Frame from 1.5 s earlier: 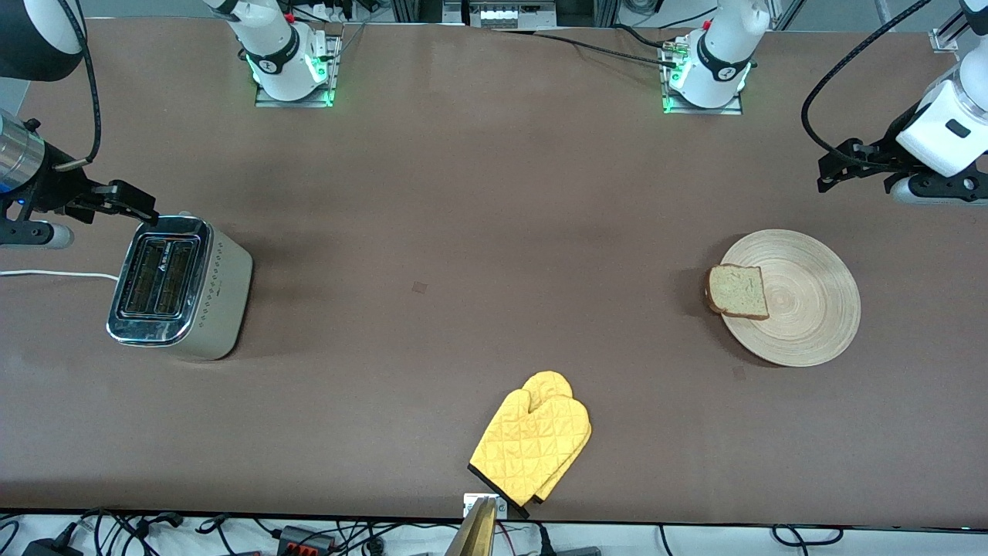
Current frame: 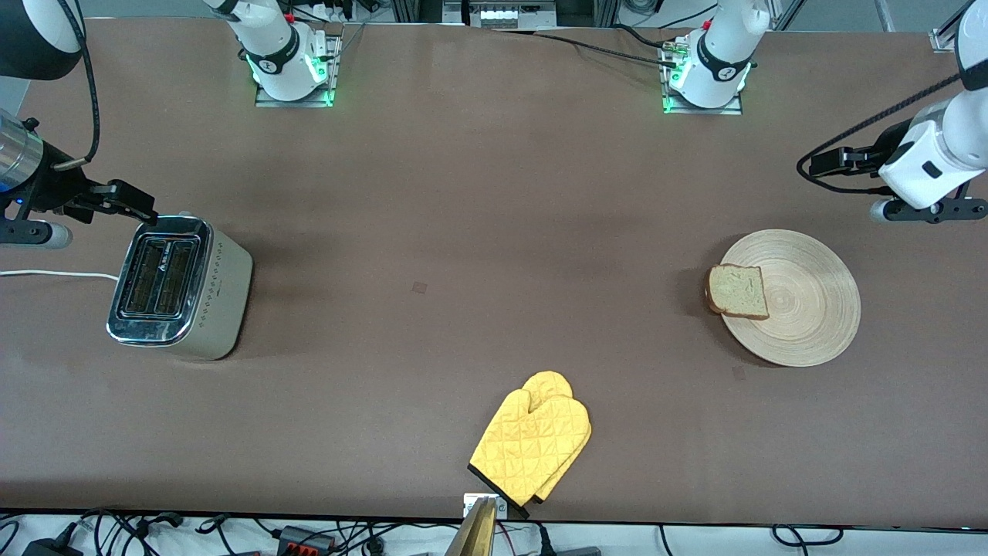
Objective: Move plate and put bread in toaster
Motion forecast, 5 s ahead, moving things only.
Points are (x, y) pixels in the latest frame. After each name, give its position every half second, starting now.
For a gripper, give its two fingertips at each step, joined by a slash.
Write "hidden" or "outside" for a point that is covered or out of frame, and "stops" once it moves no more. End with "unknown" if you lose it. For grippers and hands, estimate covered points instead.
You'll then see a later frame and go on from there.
slice of bread: (738, 290) (738, 290) (738, 290) (738, 290) (738, 290) (741, 290) (759, 288) (761, 281) stops
robot's left gripper: (813, 173)/(869, 172) (844, 199)/(888, 202) (829, 227)/(859, 228) (794, 260)/(815, 262) (792, 264)/(812, 267) (824, 273)/(844, 278) (838, 269)/(854, 276) (839, 274)/(853, 281) stops

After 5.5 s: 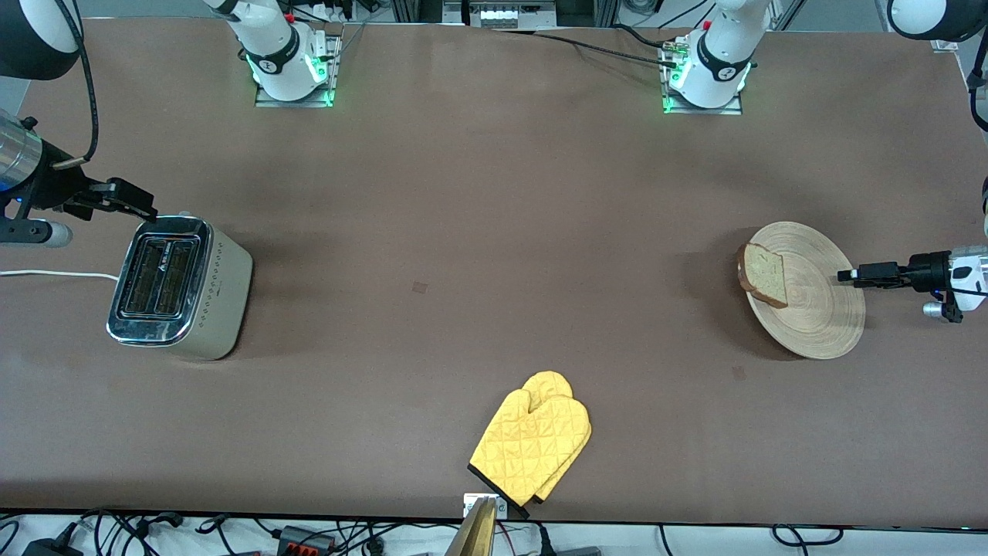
round wooden plate: (804, 290) (807, 288) (802, 287) (797, 287) (797, 287) (797, 287) (801, 288) (803, 289) (803, 289) (801, 289) (784, 291)
slice of bread: (763, 275) (771, 271) (765, 270) (758, 269) (755, 269) (756, 270) (761, 271) (763, 272) (762, 272) (756, 275) (736, 283)
robot's left gripper: (839, 277)/(854, 284) (832, 280)/(844, 287) (834, 285)/(840, 289) (834, 286)/(840, 289) (845, 286)/(853, 291) (857, 282)/(865, 286) (865, 280)/(873, 285) (875, 284)/(884, 289) (853, 286)/(859, 290) (842, 285)/(843, 287) (832, 284)/(832, 284)

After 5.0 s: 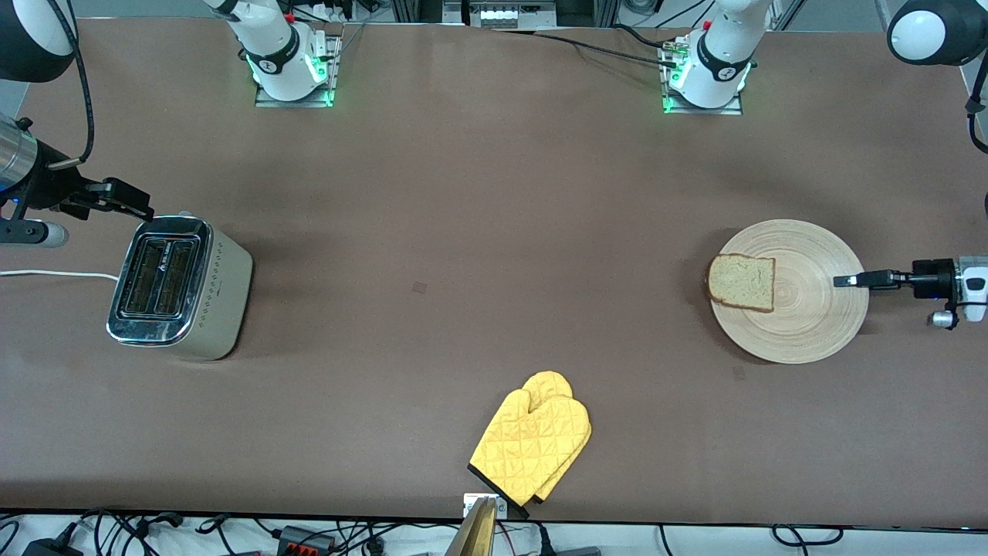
round wooden plate: (790, 290) (691, 300) (591, 310) (527, 302) (465, 294) stops
slice of bread: (743, 283) (646, 287) (550, 292) (488, 287) (426, 282) stops
robot's left gripper: (834, 282)/(835, 283) (771, 304)/(771, 305) (641, 311)/(643, 313) (540, 295)/(543, 296) (506, 285)/(512, 287) (549, 298)/(565, 308) (702, 269)/(720, 296) (806, 224)/(847, 252) (811, 213)/(868, 228) (817, 227)/(881, 237) (836, 199)/(899, 202)
robot's right gripper: (92, 212)/(149, 215) (92, 212)/(149, 215) (92, 212)/(148, 215) (93, 207)/(150, 210) (93, 207)/(150, 210) (92, 203)/(149, 206) (139, 209)/(194, 208) (180, 214)/(227, 213) (218, 224)/(258, 227) (291, 244)/(327, 254) (331, 254)/(364, 265)

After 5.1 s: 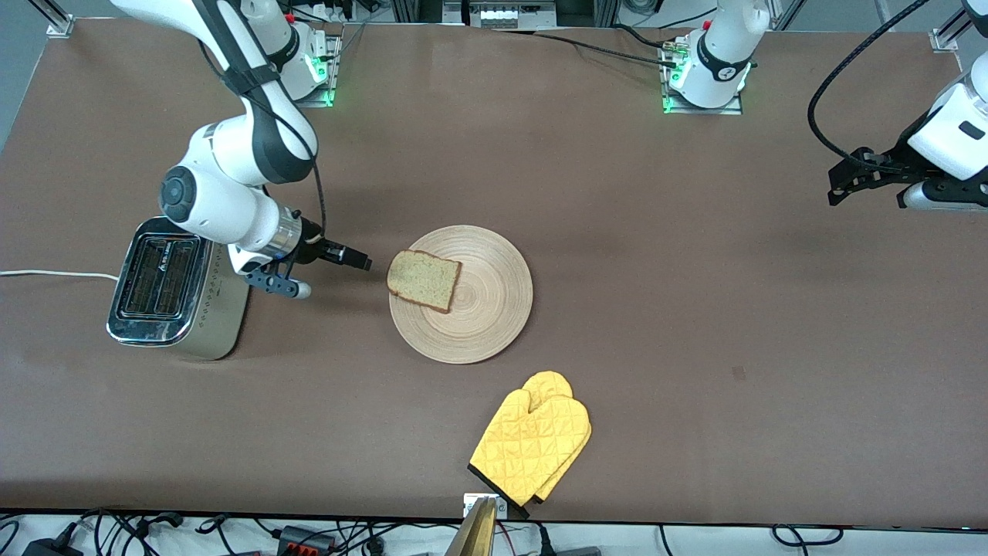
slice of bread: (425, 281) (425, 281) (425, 281) (425, 281) (425, 281) (427, 282) (406, 274) (352, 254) (298, 234) (213, 237) (147, 247)
robot's left gripper: (833, 200)/(897, 203) (833, 201)/(897, 204) (832, 200)/(896, 203) (834, 200)/(898, 203) (821, 193)/(885, 198) (823, 201)/(885, 200) (832, 201)/(896, 200) (851, 217)/(916, 214) (851, 224)/(916, 221) stops
robot's right gripper: (336, 255)/(370, 265) (363, 265)/(396, 275) (376, 266)/(408, 274) (385, 267)/(406, 273) (389, 268)/(404, 272) (396, 270)/(399, 271) (400, 272)/(402, 273) (353, 258)/(356, 259) (260, 228)/(263, 228) (154, 225)/(157, 225) (91, 245)/(95, 245)

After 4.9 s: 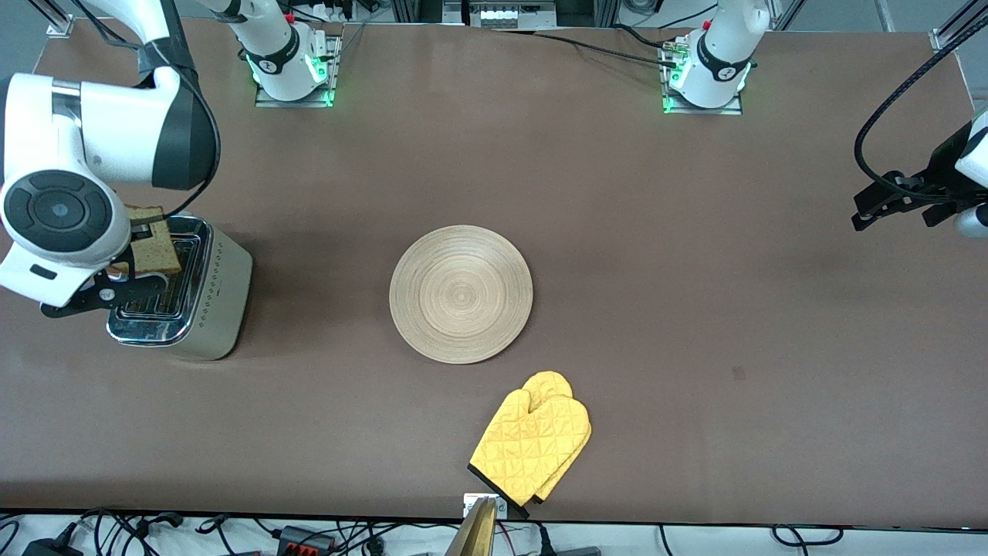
slice of bread: (145, 241) (156, 272) hidden hidden hidden hidden hidden hidden hidden hidden (165, 270)
robot's right gripper: (98, 240)/(101, 239) (94, 268)/(98, 268) (105, 278)/(109, 277) (104, 275)/(108, 275) (101, 276)/(104, 275) (97, 275)/(100, 275) (94, 275)/(97, 274) (102, 275)/(106, 275) (117, 281)/(121, 280) (102, 285)/(147, 279) (109, 256)/(175, 248)

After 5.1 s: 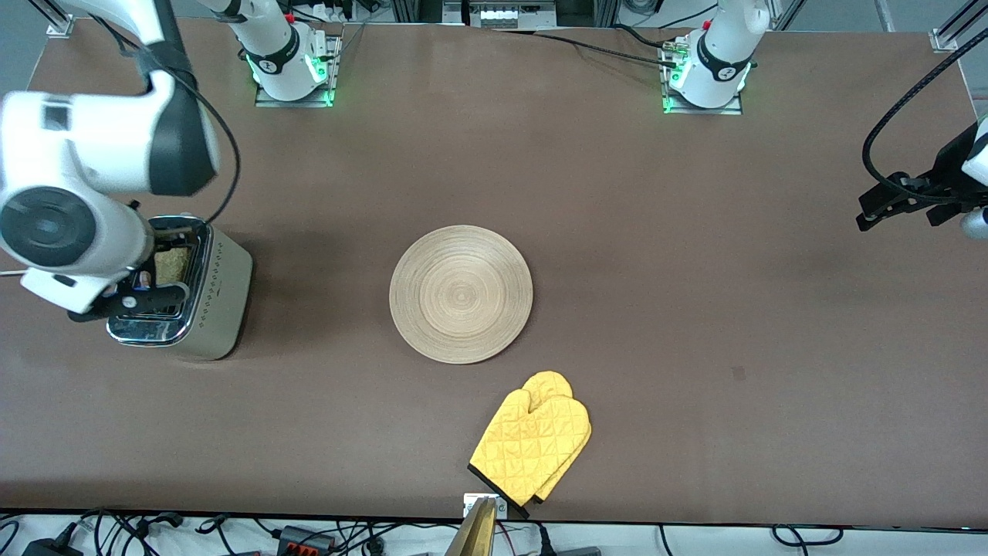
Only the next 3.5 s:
robot's left gripper: (862, 224)/(927, 221) (867, 222)/(931, 218) (877, 219)/(940, 213) (876, 219)/(940, 212) (876, 219)/(940, 212) (881, 218)/(945, 211) stops
robot's right gripper: (113, 248)/(178, 240) (103, 226)/(160, 220) (103, 227)/(160, 221) (98, 217)/(157, 211) (103, 199)/(164, 191) (70, 197)/(130, 195) stops

